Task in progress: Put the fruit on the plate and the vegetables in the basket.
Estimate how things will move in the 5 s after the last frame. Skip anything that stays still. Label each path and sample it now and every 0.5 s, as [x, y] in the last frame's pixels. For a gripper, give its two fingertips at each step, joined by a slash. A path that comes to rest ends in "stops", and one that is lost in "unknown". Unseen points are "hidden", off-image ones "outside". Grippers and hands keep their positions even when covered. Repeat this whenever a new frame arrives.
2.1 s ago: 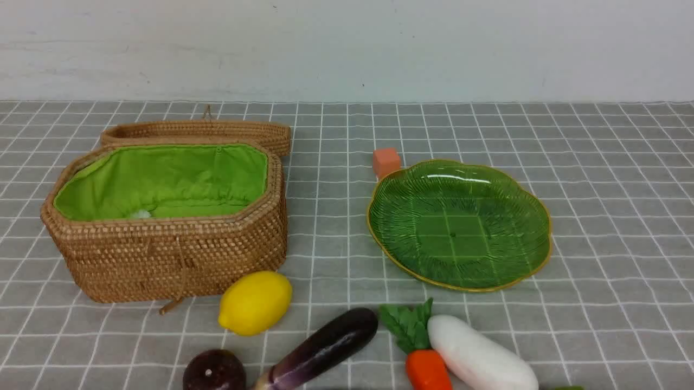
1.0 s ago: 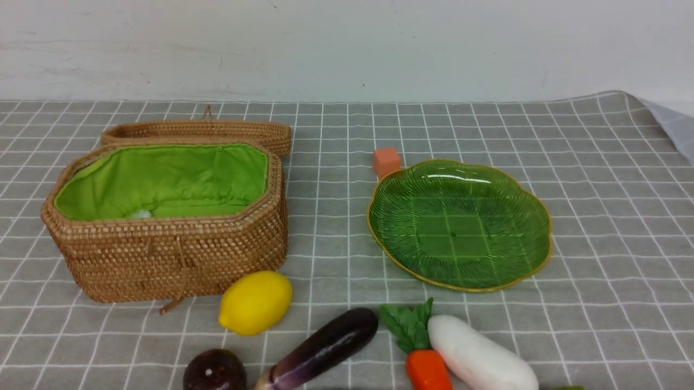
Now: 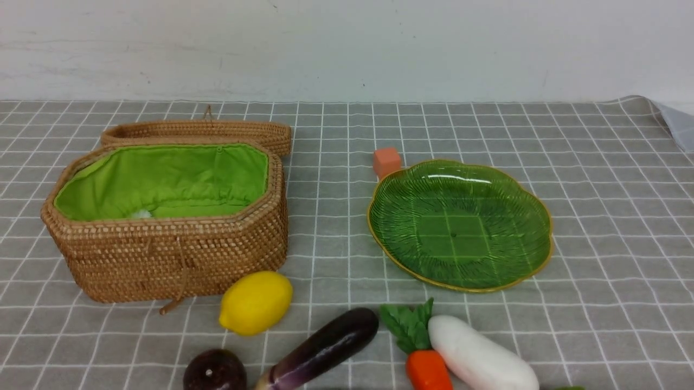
dark purple round fruit: [215, 376] [215, 376] [215, 376] [214, 376] [211, 378] [204, 370] [194, 344] [167, 214] [302, 190] [430, 223] [439, 227]
robot's left gripper: outside [19, 235]/[47, 225] [136, 320]/[203, 328] [192, 365]/[239, 369] [188, 308]/[188, 308] [171, 345]/[226, 349] [182, 366]/[237, 372] [103, 153]/[170, 167] [309, 154]/[358, 164] [413, 216]/[455, 225] [388, 195]/[439, 206]

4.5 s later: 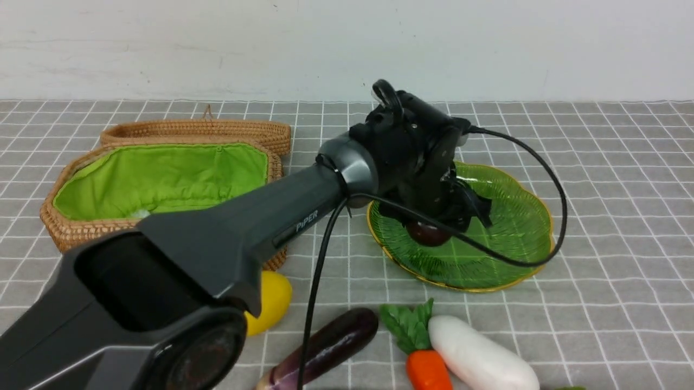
dark purple round fruit: [429, 225] [440, 228] [450, 230] [453, 231] [451, 231] [450, 232] [450, 232] [450, 232] [458, 229] [471, 224] [475, 224]
yellow lemon: [256, 302] [256, 302] [256, 302] [253, 302] [248, 302] [260, 284] [352, 219] [404, 215] [414, 224] [418, 222] [422, 221]
robot's left gripper: [413, 217]/[455, 225] [381, 189]/[432, 200] [253, 217]/[307, 243] [247, 258]/[282, 297] [248, 285]/[279, 323] [238, 262]/[275, 297] [339, 202]/[384, 221] [395, 200]/[438, 202] [389, 220]/[436, 221] [378, 209]/[425, 216] [326, 235]/[366, 262]

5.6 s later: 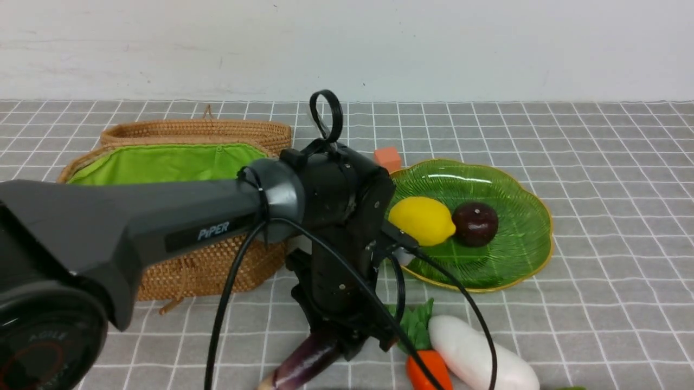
purple eggplant: [320, 351] [250, 255] [167, 127] [204, 191] [204, 203] [204, 216] stops
robot's left gripper: [324, 327]/[354, 353] [283, 207]/[306, 235] [178, 78]/[203, 107] [179, 109]/[219, 152] [125, 24]/[173, 50] [25, 162]/[40, 166] [87, 330]/[87, 330] [82, 329]/[84, 331] outside outside outside

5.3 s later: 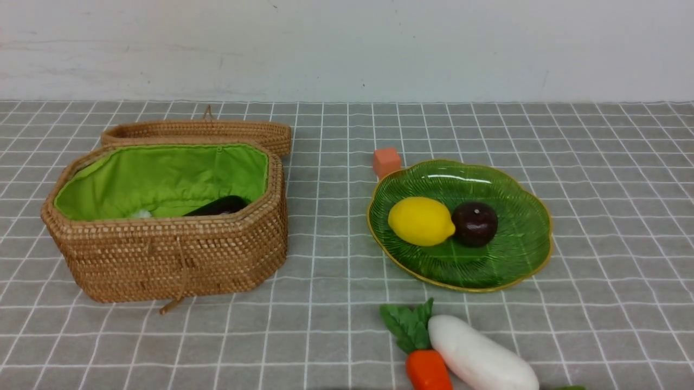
white radish: [487, 360] [487, 360] [487, 360] [487, 360] [488, 359] [429, 311] [280, 194] [162, 120] [162, 205] [151, 217] [141, 226]
robot's right gripper: outside outside outside [628, 293]/[654, 285] [476, 370]/[519, 335] [496, 382]/[524, 354] [329, 178]/[351, 156] [156, 154]/[184, 125] [209, 165]/[244, 126] [423, 303]/[465, 266] [417, 389]/[449, 369]

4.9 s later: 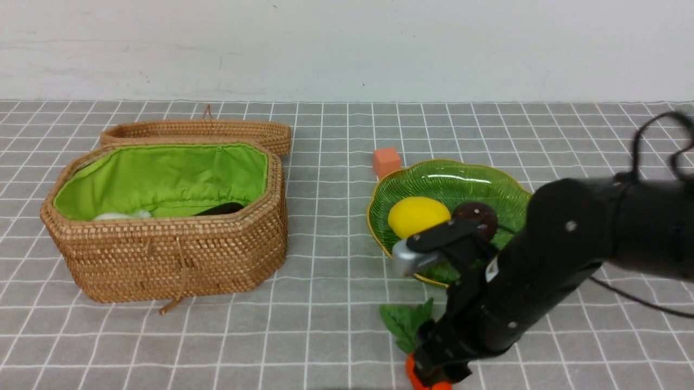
carrot with green leaves: [424, 363] [401, 328] [306, 129] [235, 101] [175, 185] [155, 203] stops
orange mango: hidden hidden hidden hidden hidden hidden hidden hidden [440, 326] [461, 239] [473, 195]
robot's right gripper: [420, 376]/[453, 352] outside/[443, 382] [327, 133]/[351, 117] [175, 81]/[202, 64] [156, 135]/[202, 95] [129, 204]/[153, 145] [365, 385]/[412, 343] outside [412, 280]/[451, 265] [453, 169]/[492, 169] [448, 181]/[486, 182]

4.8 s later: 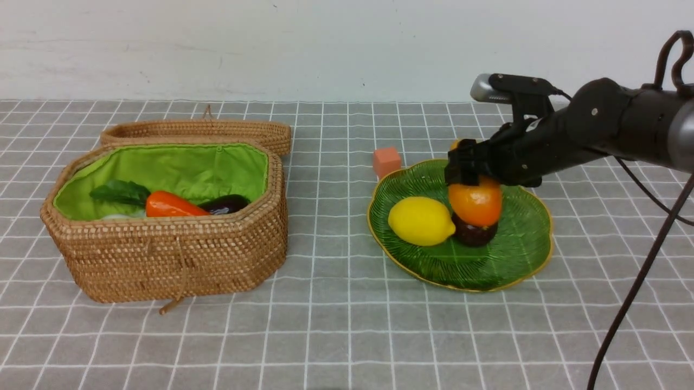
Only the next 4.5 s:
yellow lemon: [421, 221] [421, 221] [414, 219] [404, 215] stops
orange mango: [473, 186] [473, 208] [469, 230] [459, 244] [458, 248] [460, 251] stops
robot's right gripper: [449, 177]/[487, 178] [447, 197]/[486, 197] [452, 202]/[495, 200] [527, 189]/[569, 178] [629, 363]/[629, 363] [675, 351]/[675, 350] outside outside stops

